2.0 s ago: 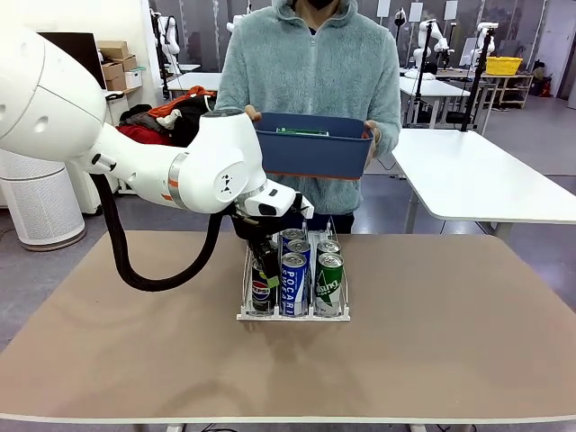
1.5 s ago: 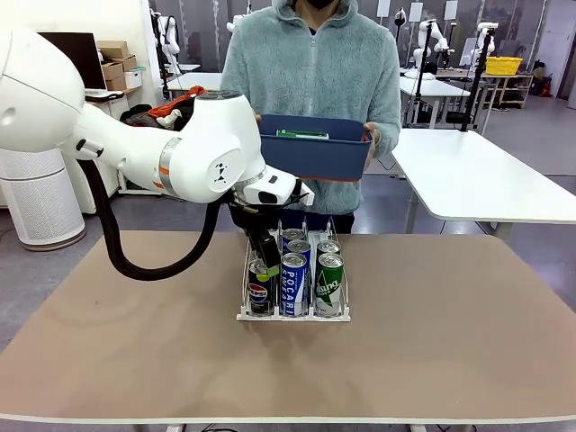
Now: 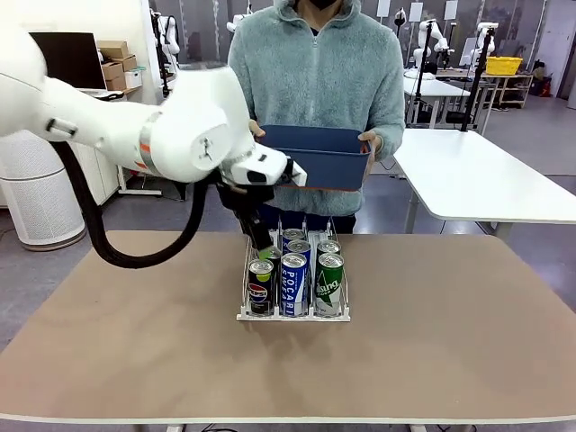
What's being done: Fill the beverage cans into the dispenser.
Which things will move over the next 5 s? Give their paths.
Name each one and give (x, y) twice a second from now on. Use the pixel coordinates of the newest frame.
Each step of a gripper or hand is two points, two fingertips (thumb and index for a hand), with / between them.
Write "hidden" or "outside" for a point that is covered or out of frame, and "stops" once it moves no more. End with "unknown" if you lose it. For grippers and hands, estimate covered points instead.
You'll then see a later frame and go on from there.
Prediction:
green soda can: hidden hidden hidden (304, 130) (337, 50) (346, 41) (400, 70) (425, 129) (414, 120) (417, 123) (427, 126)
blue plastic bin: (312, 158) (311, 158) (311, 160) (312, 155) (305, 151) (300, 152) (287, 155) (281, 157) (265, 159) (262, 160) (266, 158)
hand on the left: (265, 133)/(254, 150) (264, 132)/(253, 164) (265, 133)/(254, 166) (264, 131)/(256, 164) (256, 128)/(248, 159) (251, 128)/(242, 160) (240, 128)/(228, 160) (233, 130)/(220, 161) (218, 129)/(204, 162) (212, 132)/(200, 165) (219, 128)/(204, 160)
hand on the right: (359, 137)/(370, 162) (358, 129)/(354, 134) (322, 146)/(314, 157) (311, 126)/(306, 138) (339, 61)/(333, 68) (343, 52)/(338, 58) (381, 80)/(399, 85) (400, 135)/(426, 145) (390, 127)/(414, 138) (392, 131)/(418, 140) (401, 132)/(426, 143)
robot's left gripper: (264, 257)/(251, 231) (224, 170)/(216, 146) (215, 100)/(207, 73) (211, 97)/(202, 70) (207, 87)/(194, 62) (195, 77)/(179, 53) (195, 74)/(179, 50) (188, 55)/(170, 32) stops

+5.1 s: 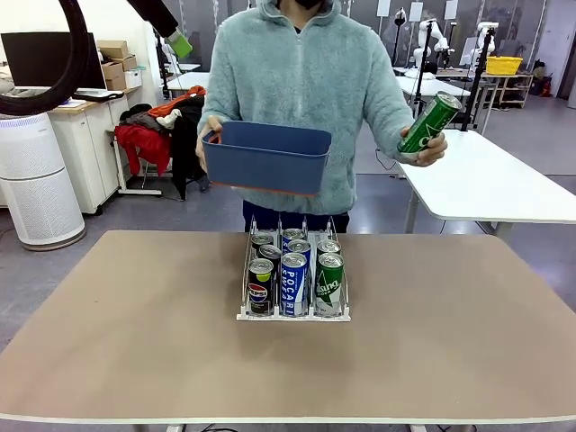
green soda can: (429, 126) (437, 131) (439, 131) (441, 131) stops
blue plastic bin: (267, 158) (270, 160) (273, 160) (279, 157) stops
hand on the left: (220, 127)/(205, 159) (224, 131)/(208, 161) (228, 130)/(212, 160) (232, 130)/(219, 161) stops
hand on the right: (402, 132)/(428, 143) (409, 135)/(434, 148) (411, 136)/(436, 149) (412, 136)/(438, 149) stops
robot's right gripper: outside outside outside outside outside (568, 6)/(566, 2) (531, 34)/(529, 31) (514, 44)/(508, 44) (514, 44)/(508, 44) (502, 67)/(496, 66) (477, 98)/(471, 97)

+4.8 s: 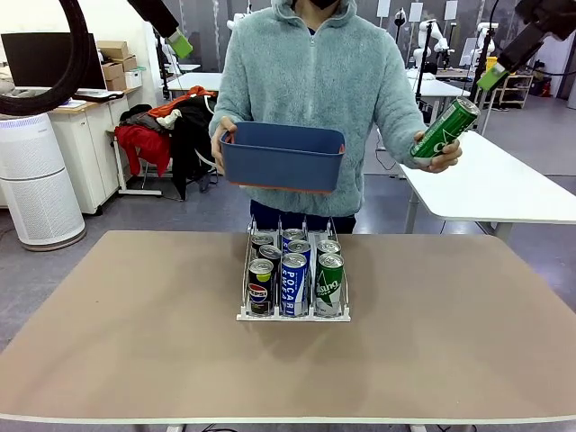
green soda can: (445, 131) (444, 131) (443, 131) (443, 129) (442, 127) (440, 124) stops
blue plastic bin: (283, 157) (282, 158) (282, 158) (282, 158) (280, 159) (277, 159) (275, 159) (271, 158) (263, 155) (267, 154) (275, 154)
hand on the left: (235, 128)/(222, 161) (234, 129)/(222, 162) (234, 131)/(221, 163) (235, 131)/(221, 162) (233, 131)/(220, 162) (230, 131)/(218, 163) (228, 131)/(215, 163) (223, 130)/(211, 161) (214, 127)/(202, 160) (216, 127)/(207, 162) (223, 128)/(216, 163)
hand on the right: (417, 136)/(442, 149) (416, 135)/(441, 148) (415, 135)/(441, 148) (416, 133)/(442, 146) (415, 131)/(441, 144) (414, 128)/(439, 141) (412, 125)/(436, 139) (411, 125)/(436, 138) (406, 107)/(472, 134) (417, 118)/(480, 142) (389, 130)/(409, 164)
robot's right gripper: (486, 89)/(480, 88) (467, 105)/(459, 107) (458, 118)/(449, 121) (457, 121)/(449, 125) (451, 127)/(448, 128) (453, 121)/(448, 124) (450, 116)/(445, 119) stops

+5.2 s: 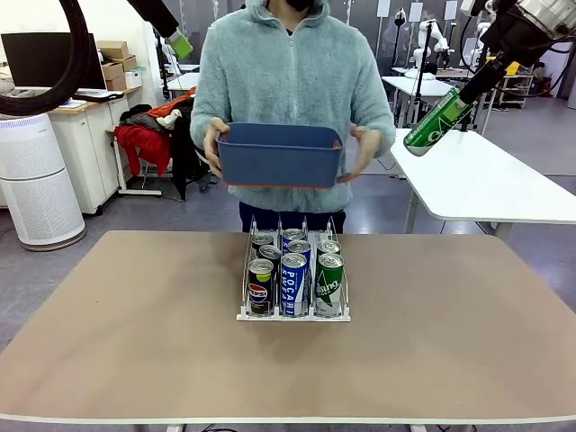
green soda can: (436, 121) (421, 159) (411, 198) (407, 222) (402, 236) (384, 266) (363, 281) (350, 286) (350, 285) (346, 279) (342, 275)
blue plastic bin: (280, 156) (296, 161) (304, 167) stops
hand on the left: (228, 129)/(220, 164) (245, 133)/(236, 168) (252, 139)/(245, 173) (255, 142)/(250, 176) (257, 141)/(250, 175) stops
hand on the right: (352, 131)/(338, 180) (353, 136)/(356, 177) (353, 145)/(362, 181) (353, 150)/(364, 183) stops
robot's right gripper: (450, 117)/(445, 120) (436, 148)/(426, 150) (421, 214)/(406, 219) (421, 215)/(406, 220) (416, 225)/(402, 230) (399, 261)/(386, 270) (370, 274)/(357, 286) (361, 279)/(349, 294) (359, 276)/(348, 291) (354, 273)/(344, 287) (347, 265)/(338, 279)

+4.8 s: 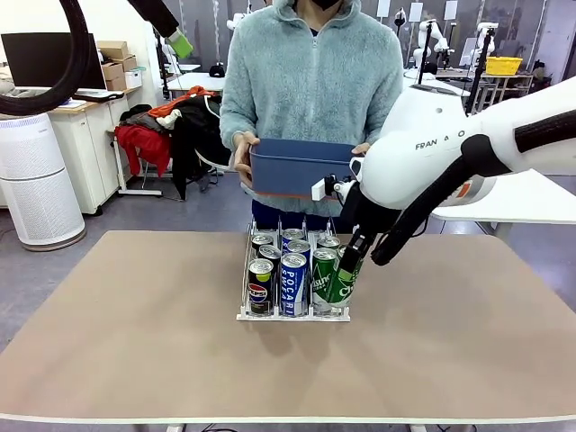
green soda can: (344, 276) (339, 272) (332, 272) (327, 271) (326, 269) (326, 266) (328, 264) (326, 271) (329, 280) stops
green soda can: (324, 279) (323, 275) (322, 273) (321, 271) (320, 267) (320, 264) (320, 262) (320, 263) (321, 266) (324, 267) (327, 268)
green soda can: (328, 265) (327, 261) (327, 259) (328, 257) (328, 254) (327, 251) (327, 247) (328, 250) (328, 252) stops
robot's right gripper: (350, 268)/(340, 282) (342, 261)/(333, 275) (333, 259)/(323, 272) (327, 262)/(317, 274) (323, 260)/(312, 271) (325, 255)/(314, 266) (327, 254)/(317, 265) (325, 264)/(316, 272) (333, 270)/(321, 283) (346, 267)/(333, 286) (353, 256)/(341, 274)

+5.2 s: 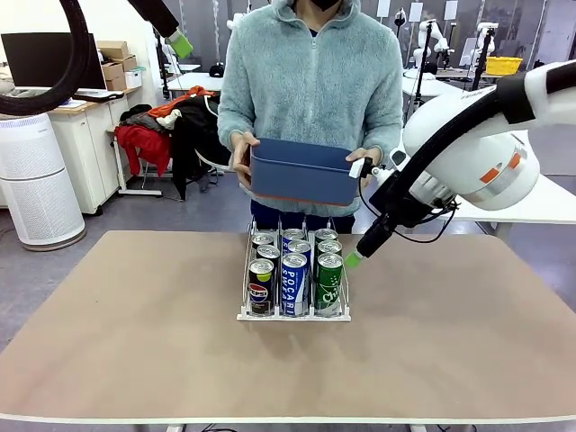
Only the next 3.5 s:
robot's right gripper: (357, 252)/(345, 268) (358, 252)/(345, 267) (357, 252)/(345, 267) (371, 216)/(369, 233) (403, 118)/(408, 125) (415, 29)/(411, 36) outside outside

